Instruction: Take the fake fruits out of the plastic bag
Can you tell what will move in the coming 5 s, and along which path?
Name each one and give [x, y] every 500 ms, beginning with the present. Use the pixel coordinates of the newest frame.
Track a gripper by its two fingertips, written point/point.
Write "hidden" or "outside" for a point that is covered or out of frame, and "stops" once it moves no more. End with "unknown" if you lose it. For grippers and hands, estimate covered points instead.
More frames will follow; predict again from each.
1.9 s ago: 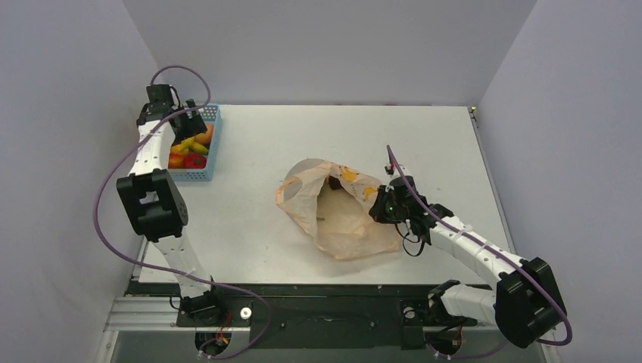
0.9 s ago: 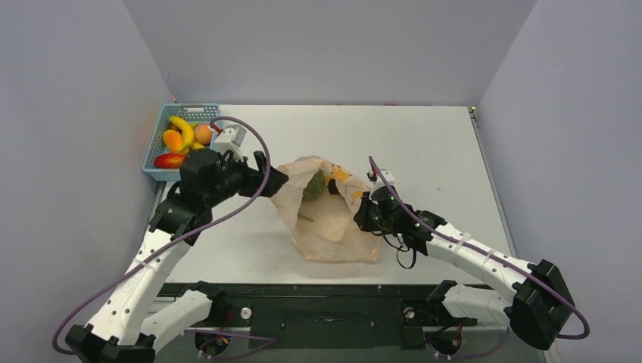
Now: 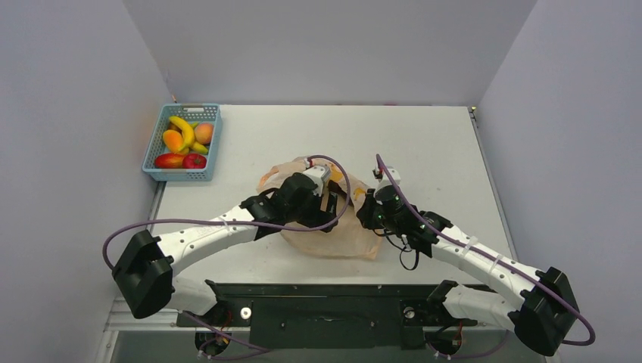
green melon: hidden hidden hidden hidden [325, 192] [327, 195] [336, 201] [328, 183] [270, 148] [212, 122] [182, 123]
robot's left gripper: [314, 212]/[337, 221] [298, 203]/[322, 213] [292, 204]/[314, 214] [302, 200]/[307, 202] [313, 202]/[315, 202] [320, 205]/[322, 205] [328, 210]/[329, 210] [322, 200]/[323, 201] [264, 156]/[265, 156] [216, 129]/[217, 128] [182, 126]/[183, 124]

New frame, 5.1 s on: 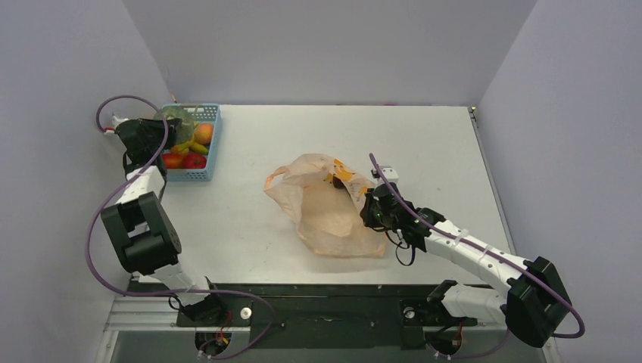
translucent orange plastic bag: [328, 206] [331, 205] [332, 205] [332, 204] [326, 198] [293, 184] [304, 221] [299, 230] stops
green melon: [175, 124] [179, 102] [186, 106] [192, 108] stops
large dark maroon fruit: [340, 180] [339, 180] [339, 180] [339, 179] [340, 178] hidden [312, 206] stops
robot's left gripper: [179, 121]/[179, 119] [185, 104]/[185, 102] [197, 117]/[197, 114] [177, 129]/[179, 110] [226, 149]/[235, 136] [234, 180]/[246, 175] [287, 217]/[301, 219] [307, 240]/[331, 247] [293, 226]/[318, 224] [293, 226]/[319, 223] [290, 231]/[315, 228]
robot's right gripper: [361, 213]/[363, 213] [365, 212]/[367, 212] [365, 212]/[367, 212] [366, 211]/[367, 211] [362, 194]/[363, 194] [306, 184]/[308, 183] [339, 222]/[341, 221] [337, 217]/[339, 217] [338, 218]/[339, 218] [338, 219]/[341, 218] [346, 223]/[363, 216]

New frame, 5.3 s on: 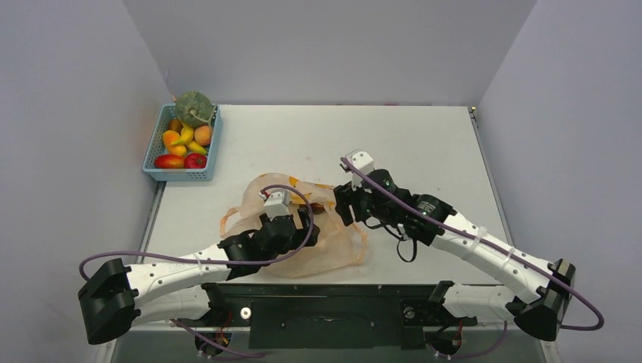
translucent orange plastic bag: [295, 227] [289, 231] [284, 235] [292, 233] [298, 230] [301, 228] [304, 226] [306, 224] [307, 222] [308, 218] [309, 217]
large dark maroon fruit: [314, 206] [312, 214] [312, 224] [315, 228] [317, 226] [319, 221] [321, 217] [321, 214] [318, 212] [317, 208] [314, 208]
robot's left gripper: [293, 230]/[318, 228] [287, 233]/[312, 230] [283, 241]/[306, 238] [296, 229]/[321, 230] [307, 221]/[331, 221] [316, 219]/[339, 218] [327, 215]/[337, 215] [317, 218]/[329, 219] [300, 217]/[324, 218] [304, 203]/[324, 206] [300, 205]/[322, 204]
robot's right gripper: [336, 209]/[354, 198] [322, 208]/[330, 201] [319, 226]/[320, 225] [335, 228]/[336, 227] [336, 228]/[337, 227] [338, 228]/[339, 227] [342, 229]/[344, 228] [351, 229]/[352, 228] [350, 220]/[365, 213] [354, 216]/[356, 215] [345, 208]/[347, 207]

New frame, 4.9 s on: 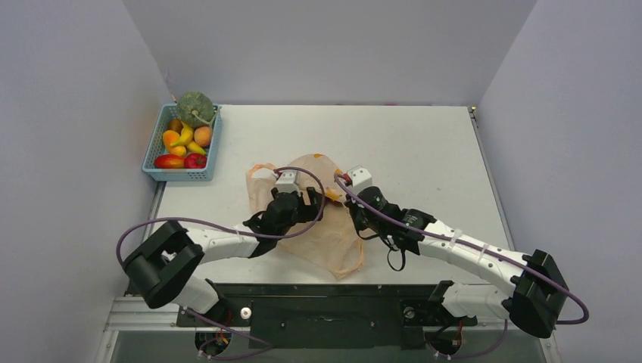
translucent orange plastic bag: [309, 214] [308, 230] [314, 229] [314, 225] [316, 221] [319, 218] stops
large dark maroon fruit: [316, 204] [308, 226] [320, 227] [324, 220] [325, 218] [323, 219] [321, 219] [274, 180] [208, 152] [179, 152] [177, 150]
robot's left gripper: [301, 202]/[324, 202] [296, 229]/[317, 226] [305, 225]/[330, 226] [311, 208]/[338, 213] [318, 207]/[345, 212] [324, 207]/[343, 210] [315, 214]/[330, 215] [275, 172]/[287, 170] [188, 159]/[201, 145] [171, 158]/[185, 144] [165, 160]/[183, 144]
robot's right gripper: [350, 212]/[352, 211] [335, 246]/[336, 245] [345, 238]/[346, 237] [343, 233]/[344, 232] [345, 233]/[346, 232] [350, 227]/[351, 226] [353, 219]/[355, 219] [351, 219]/[352, 218] [352, 220]/[354, 219] [349, 226]/[350, 225] [349, 226]/[350, 226]

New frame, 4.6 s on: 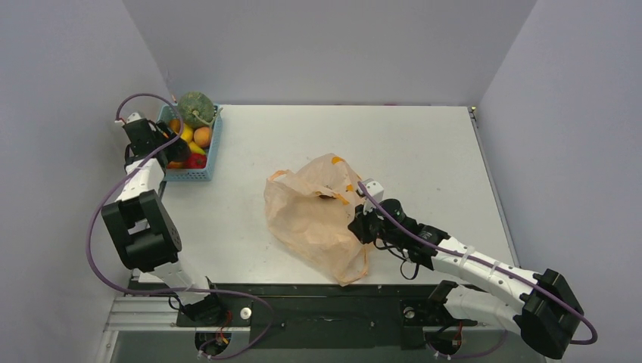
translucent orange plastic bag: [320, 217] [319, 217] [319, 216] [318, 215] [311, 214] [304, 224] [304, 226] [305, 224] [311, 224] [317, 225] [318, 228]
robot's left gripper: [169, 156]/[184, 143] [163, 161]/[183, 143] [164, 154]/[183, 135] [230, 178]/[248, 166] [271, 233]/[288, 227] [298, 230]/[313, 229] [306, 211]/[321, 212] [296, 207]/[319, 206] [304, 203]/[325, 200] [315, 200]/[337, 195] [315, 203]/[327, 201]
robot's right gripper: [349, 226]/[350, 225] [349, 226]/[350, 226] [350, 223]/[352, 222] [349, 223]/[351, 222] [334, 225]/[336, 224] [328, 233]/[329, 233] [330, 236]/[331, 235] [329, 236]/[330, 235] [331, 232]/[332, 231] [339, 244]/[341, 243] [346, 248]/[347, 248]

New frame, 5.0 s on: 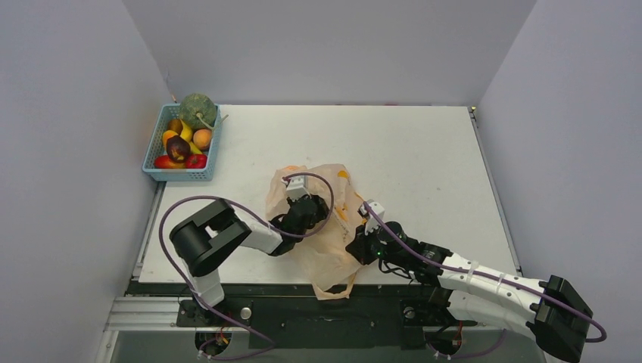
translucent orange plastic bag: [318, 228] [315, 222] [307, 215] [312, 208] [370, 198] [430, 189] [448, 185] stops
small dark red fruit: hidden [318, 215] [320, 226] [315, 224] [292, 205] [279, 201] [276, 203] [261, 194] [233, 179] [204, 153] [189, 135]
robot's left gripper: [313, 203]/[326, 201] [314, 210]/[325, 209] [315, 226]/[325, 225] [315, 228]/[324, 228] [280, 196]/[290, 196] [272, 202]/[282, 202] [270, 203]/[281, 201] [267, 201]/[278, 199] [243, 190]/[253, 185] [195, 156]/[203, 146] [171, 131]/[183, 121]
robot's right gripper: [346, 248]/[347, 247] [349, 241]/[350, 240] [340, 218]/[341, 217] [340, 207]/[342, 206] [409, 197]/[410, 198] [445, 210]/[447, 212] [419, 200]/[440, 209] [393, 177]/[418, 177] [324, 236]/[343, 223] [330, 227]/[350, 215] [344, 220]/[365, 211]

